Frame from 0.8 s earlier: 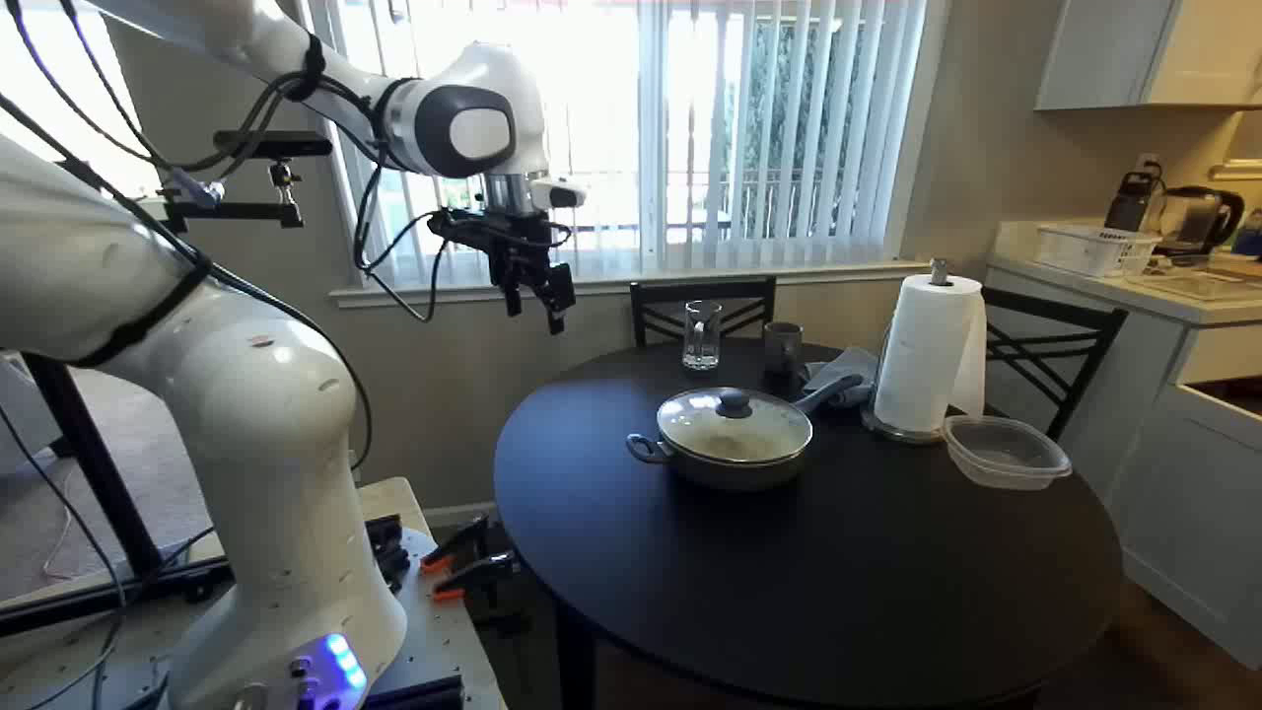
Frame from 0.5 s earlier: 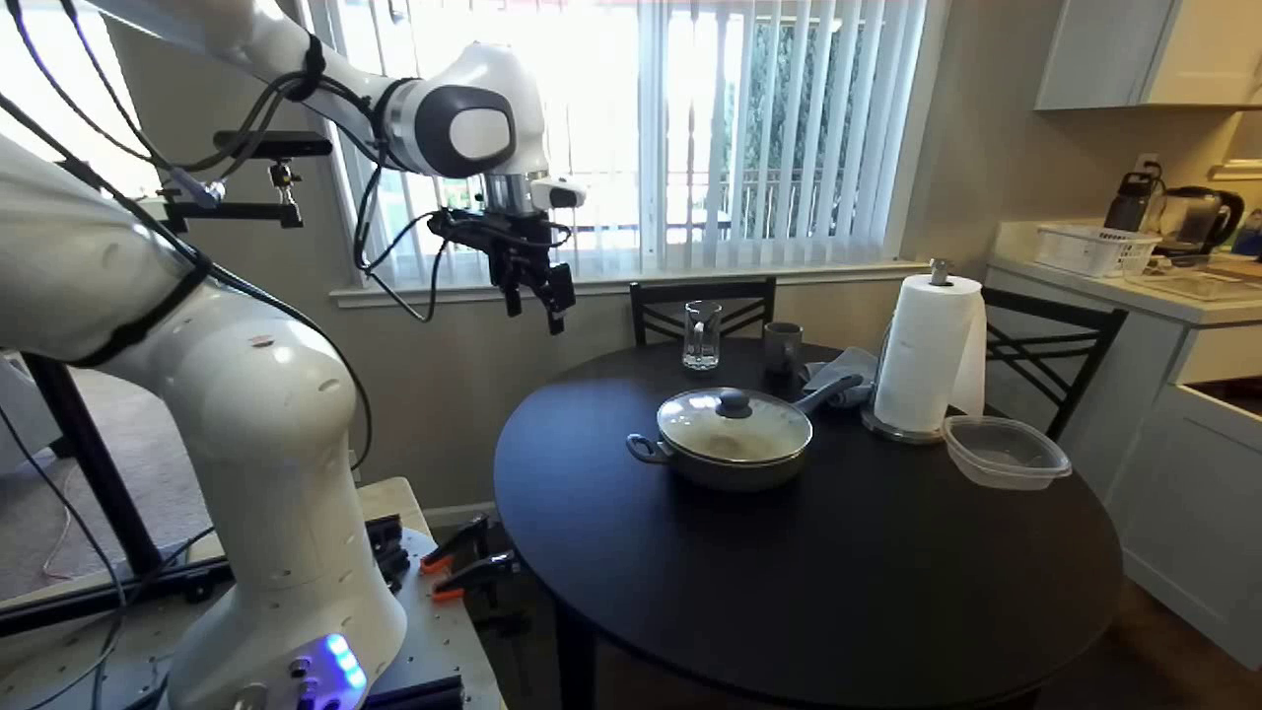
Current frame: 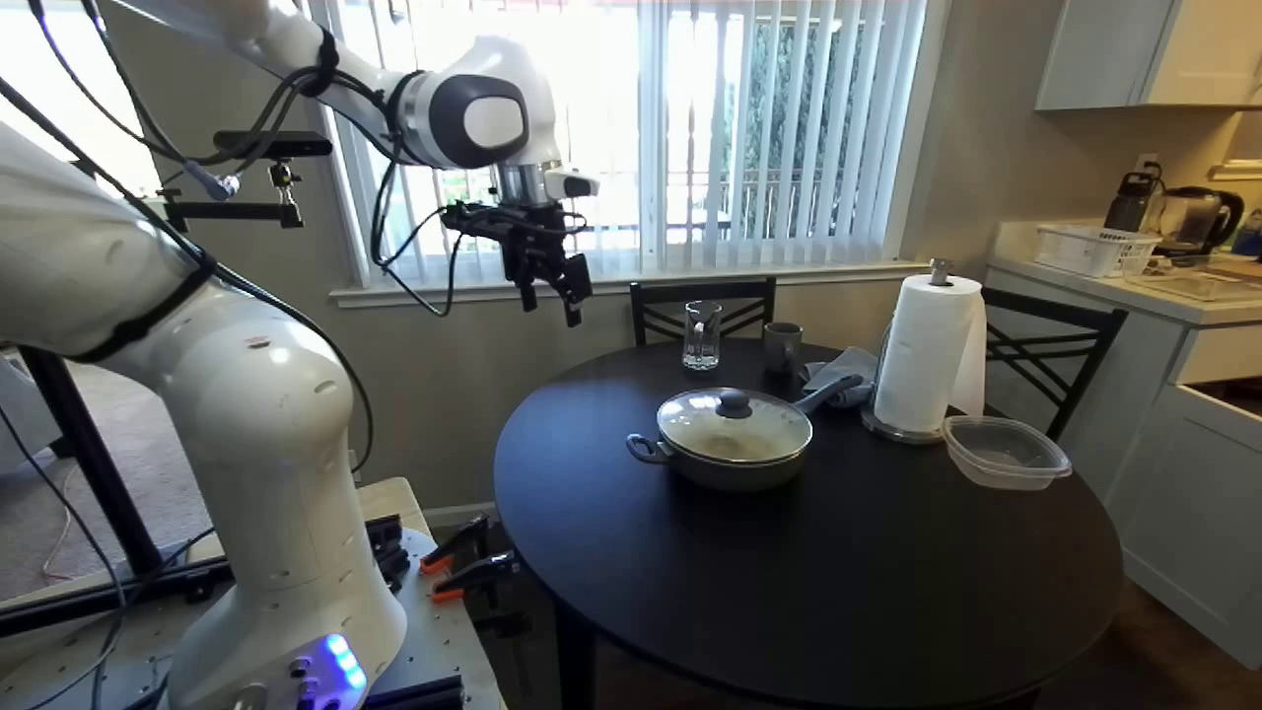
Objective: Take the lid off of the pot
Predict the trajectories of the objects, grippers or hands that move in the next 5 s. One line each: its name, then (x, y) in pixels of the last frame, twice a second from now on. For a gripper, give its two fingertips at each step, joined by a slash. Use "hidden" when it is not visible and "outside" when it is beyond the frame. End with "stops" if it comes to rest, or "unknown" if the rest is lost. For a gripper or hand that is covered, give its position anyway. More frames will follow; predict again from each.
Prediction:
gripper: (574, 325)/(535, 312) (659, 331)/(615, 321) (694, 356)/(650, 344) (723, 358)/(677, 348) (732, 362)/(687, 350) (745, 403)/(701, 386) (740, 414)/(696, 400) (760, 406)/(714, 395) stops

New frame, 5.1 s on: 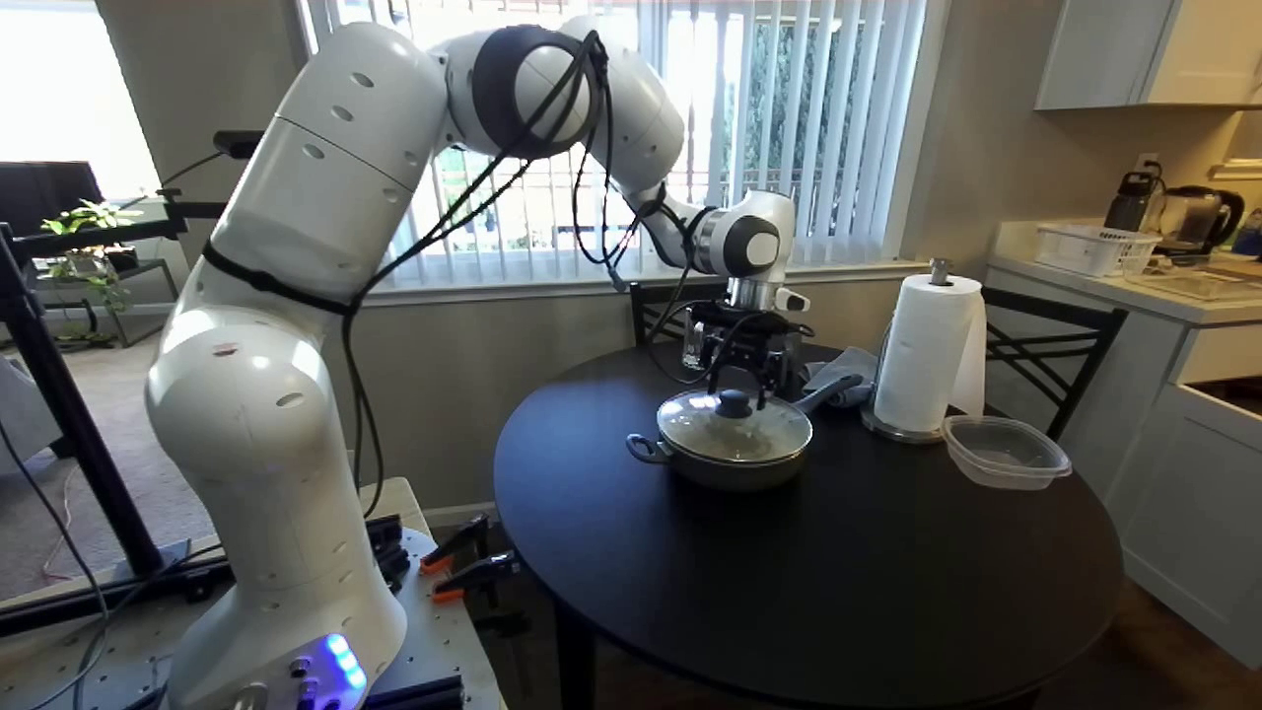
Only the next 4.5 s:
glass pot lid: (734, 422) (734, 422) (737, 417) (752, 404) (786, 439) (819, 475) (844, 516) (846, 566) stops
gripper: (759, 409)/(715, 395) (749, 411)/(722, 401) (748, 411)/(722, 401) (767, 374)/(740, 365) (822, 370)/(793, 357) (858, 430)/(830, 409) (856, 507)/(836, 482) (854, 558)/(838, 531) (854, 555)/(837, 526) (866, 536)/(839, 495)

